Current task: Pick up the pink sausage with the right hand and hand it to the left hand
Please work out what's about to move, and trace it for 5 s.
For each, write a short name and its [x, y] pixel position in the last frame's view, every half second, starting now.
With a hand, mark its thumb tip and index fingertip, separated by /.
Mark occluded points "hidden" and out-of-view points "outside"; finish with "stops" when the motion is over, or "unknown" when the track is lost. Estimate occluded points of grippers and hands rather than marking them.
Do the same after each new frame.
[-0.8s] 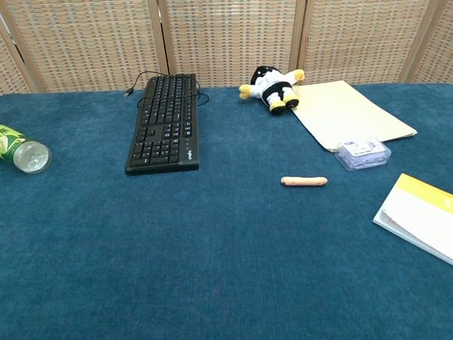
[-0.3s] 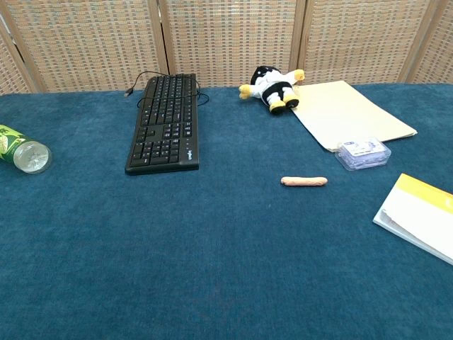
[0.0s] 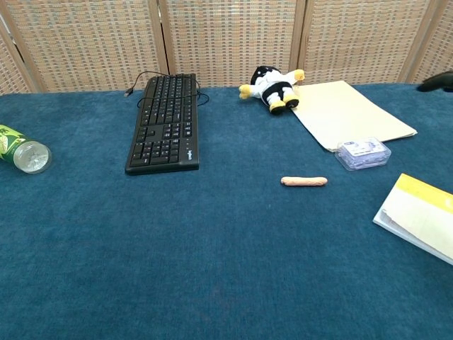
pink sausage: [304, 181] [304, 181] [304, 181] [304, 181] [304, 181] [303, 182] [299, 178] [267, 150] [186, 115] [141, 112] [136, 116]
right robot hand: [452, 113]/[418, 89] [357, 157]/[335, 132] [311, 183]/[297, 163] [318, 185]/[308, 171] [319, 187]/[312, 176] [316, 186]/[311, 178] [309, 182]/[307, 174] [280, 154]/[277, 146] [202, 122]/[203, 113] [159, 119]/[162, 110] [155, 122]/[158, 113]
left robot hand: outside outside outside outside outside outside outside outside outside [7, 110]/[50, 45] [76, 110]/[101, 75]

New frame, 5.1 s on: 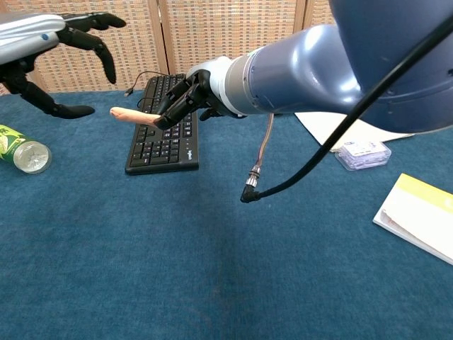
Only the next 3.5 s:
pink sausage: [136, 117] [139, 118] [142, 119] [145, 118] [145, 118] [147, 115] [149, 110] [80, 82]
right robot hand: [155, 123]/[159, 113] [157, 123]/[160, 114] [159, 123]/[162, 115] [162, 123]/[165, 115] [163, 123]/[167, 115] [168, 122]/[172, 113] [182, 115]/[185, 107] [212, 98]/[212, 90]
left robot hand: [93, 110]/[113, 82] [114, 121]/[130, 96] [130, 126]/[142, 105] [141, 126]/[151, 110] [145, 123]/[149, 113] [142, 117]/[143, 109] [129, 109]/[131, 101] [65, 79]/[69, 72]

